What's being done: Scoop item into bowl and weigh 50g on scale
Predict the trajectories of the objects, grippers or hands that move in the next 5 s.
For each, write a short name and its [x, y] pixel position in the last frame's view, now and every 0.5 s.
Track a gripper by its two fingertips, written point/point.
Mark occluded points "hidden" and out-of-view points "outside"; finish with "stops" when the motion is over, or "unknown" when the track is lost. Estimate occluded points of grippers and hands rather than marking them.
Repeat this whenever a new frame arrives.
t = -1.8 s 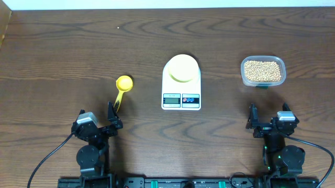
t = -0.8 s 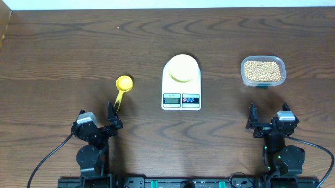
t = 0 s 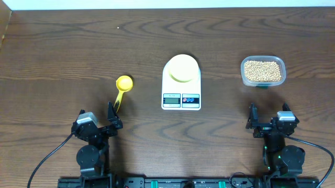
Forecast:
robot's left gripper: [84, 110]/[110, 104] [84, 110]/[110, 104] [84, 110]/[110, 104] [84, 110]/[110, 104] [84, 110]/[110, 104] [88, 111]/[113, 105] [79, 107]/[107, 100] [79, 84]/[108, 78] [89, 78]/[114, 73] [94, 83]/[117, 79] [95, 81]/[118, 77]

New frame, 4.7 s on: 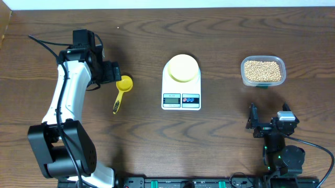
yellow measuring scoop: [122, 91] [122, 91] [122, 91] [122, 91] [122, 91] [122, 91] [122, 91] [122, 90] [121, 90] [121, 89] [114, 78]
robot's left gripper: [93, 80]/[117, 76] [97, 83]/[120, 78] [99, 85]/[121, 81] [100, 88]/[122, 84] [100, 86]/[122, 82] [103, 80]/[125, 80] [105, 83]/[126, 84] [106, 82]/[125, 83] [114, 82]/[117, 83] [115, 84]/[116, 84] [102, 71]/[103, 71]

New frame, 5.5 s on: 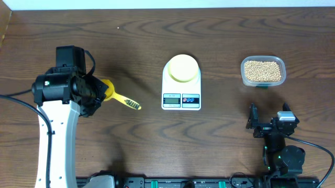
yellow measuring scoop: [115, 93] [117, 93] [118, 91] [118, 88] [117, 86] [117, 85] [116, 83] [128, 75] [139, 69] [143, 68] [146, 68]
robot's left gripper: [99, 98]/[100, 97] [105, 103]/[105, 102] [107, 103]/[108, 102] [107, 100]/[107, 99] [107, 97]/[107, 96] [107, 97]/[107, 95] [105, 95]/[106, 94] [115, 87]/[115, 86] [130, 76]/[130, 75] [131, 76]/[131, 75] [135, 77]/[136, 76]
robot's right gripper: [253, 104]/[282, 104] [253, 104]/[282, 104] [257, 100]/[289, 100] [257, 99]/[291, 96] [247, 74]/[278, 65] [221, 49]/[238, 43] [175, 60]/[185, 61] [154, 72]/[163, 71] [153, 69]/[160, 71] [153, 66]/[159, 71] [154, 63]/[159, 71]

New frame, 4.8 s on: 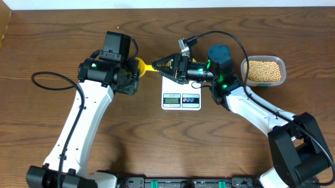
yellow measuring scoop: [146, 68] [147, 67] [146, 67] [146, 67] [146, 67] [148, 67] [150, 68] [150, 69] [151, 70] [152, 71] [161, 62]
robot's left gripper: [135, 77]/[135, 76] [136, 77]/[136, 76] [135, 77]/[136, 76] [135, 77]/[136, 76] [136, 77]/[136, 76] [135, 77]/[136, 76] [138, 78]/[138, 77] [138, 79]/[138, 78] [138, 79]/[138, 78] [137, 91]/[139, 67] [134, 91]/[138, 65]
robot's right gripper: [154, 64]/[159, 71] [154, 62]/[158, 70] [154, 61]/[157, 67] [155, 61]/[157, 65] [155, 62]/[157, 65] [156, 63]/[158, 65] [152, 67]/[154, 68] [152, 65]/[154, 67] [154, 65]/[154, 65] [155, 67]/[155, 67] [165, 60]/[165, 60]

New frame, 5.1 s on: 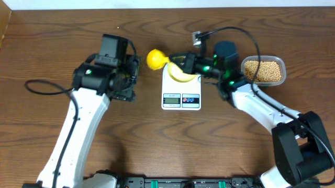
yellow measuring scoop: [164, 60] [172, 56] [181, 51] hidden hidden hidden hidden [255, 51] stops
robot's left gripper: [131, 89]/[136, 64] [124, 89]/[137, 66] [118, 86]/[138, 69] [115, 84]/[138, 71] [113, 82]/[138, 74] [126, 81]/[152, 81] [138, 83]/[163, 86] [152, 87]/[177, 91] [160, 96]/[183, 101] [160, 94]/[183, 95] [161, 92]/[184, 93]
robot's right gripper: [171, 56]/[171, 56] [178, 53]/[178, 53] [185, 46]/[185, 46] [211, 39]/[211, 39] [246, 41]/[246, 41] [255, 41]/[255, 41] stops

